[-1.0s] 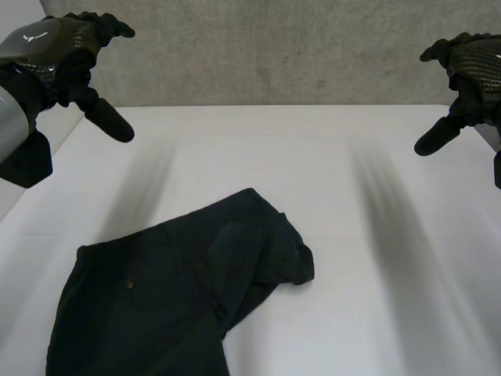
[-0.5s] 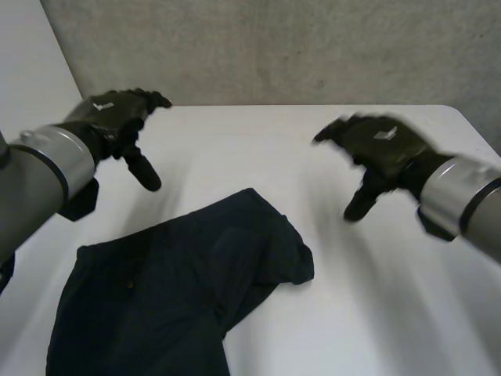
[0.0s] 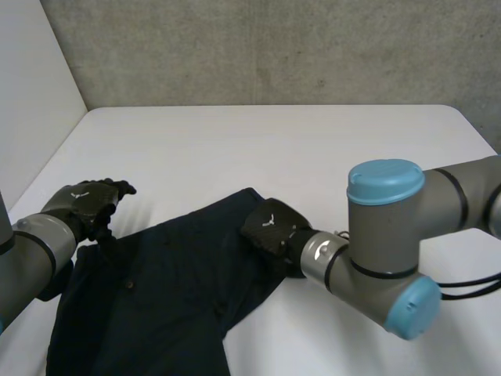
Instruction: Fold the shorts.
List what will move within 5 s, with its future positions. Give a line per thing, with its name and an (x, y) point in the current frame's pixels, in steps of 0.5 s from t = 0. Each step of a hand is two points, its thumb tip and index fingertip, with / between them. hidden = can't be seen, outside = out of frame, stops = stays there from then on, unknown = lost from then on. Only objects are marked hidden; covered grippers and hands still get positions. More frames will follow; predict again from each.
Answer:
dark shorts: (168, 294) (284, 252) (292, 262) (292, 262) (277, 266) (258, 271) (240, 276) (240, 276) (237, 276) (235, 270) (233, 264)
left robot hand: (123, 265)/(135, 192) (124, 256)/(134, 180) (177, 266)/(215, 206) (184, 267)/(212, 224) (229, 268)/(263, 222) (283, 270)/(327, 215) (337, 271)/(391, 208) (183, 298)/(207, 224) (153, 362)/(179, 298) (156, 354)/(179, 298) (159, 347)/(180, 298)
right robot hand: (265, 262)/(242, 237) (372, 168)/(365, 145) (378, 223)/(353, 156) (381, 258)/(358, 187) (393, 257)/(374, 186) (407, 247)/(393, 176) (420, 237)/(412, 166) (374, 307)/(326, 240) (345, 302)/(319, 264) (337, 285)/(315, 249) (330, 268)/(310, 234)

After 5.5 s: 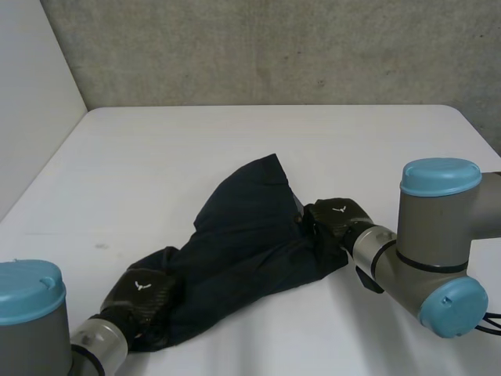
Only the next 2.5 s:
dark shorts: (231, 258) (237, 191) (242, 124) (245, 87) (239, 171) (238, 208)
left robot hand: (162, 339)/(181, 298) outside outside outside (164, 233)/(191, 183) (153, 265)/(175, 212)
right robot hand: (322, 251)/(305, 219) outside outside outside (333, 264)/(308, 229) (339, 271)/(317, 233)

